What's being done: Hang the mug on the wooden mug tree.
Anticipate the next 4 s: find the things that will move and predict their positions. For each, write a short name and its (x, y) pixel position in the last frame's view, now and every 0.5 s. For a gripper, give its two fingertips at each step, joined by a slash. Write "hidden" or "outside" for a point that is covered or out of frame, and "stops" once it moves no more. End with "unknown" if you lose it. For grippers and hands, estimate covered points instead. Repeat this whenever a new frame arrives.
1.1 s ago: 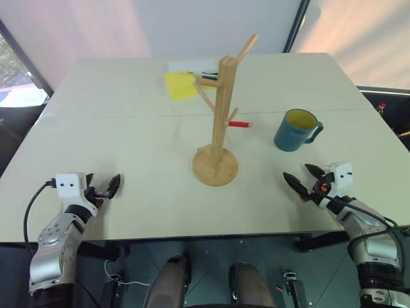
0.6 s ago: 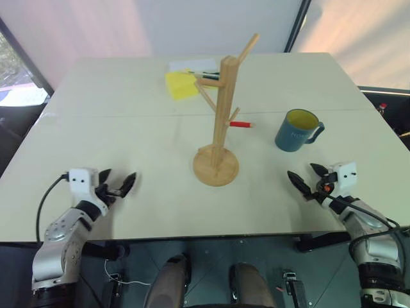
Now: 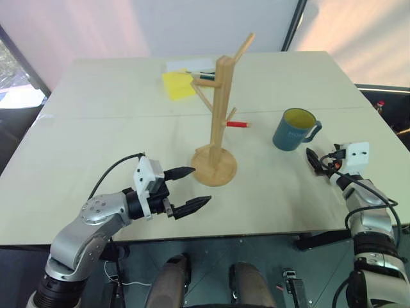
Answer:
blue mug with green interior: (296, 130) (293, 129) (291, 131) (289, 135) (268, 158) (254, 150) (241, 150) (230, 148) (233, 147)
left gripper: (195, 169)/(211, 196) (197, 170)/(213, 197) (195, 169)/(211, 196) (192, 167)/(209, 195) (172, 149)/(188, 173) (176, 145)/(192, 171) (177, 143)/(193, 170) stops
right gripper: (307, 148)/(334, 144) (304, 138)/(330, 133) (303, 135)/(320, 130) (304, 134)/(309, 132) (280, 141)/(283, 136) (267, 127)/(269, 122) (252, 127)/(254, 122) (245, 126)/(249, 115) (257, 126)/(274, 95)

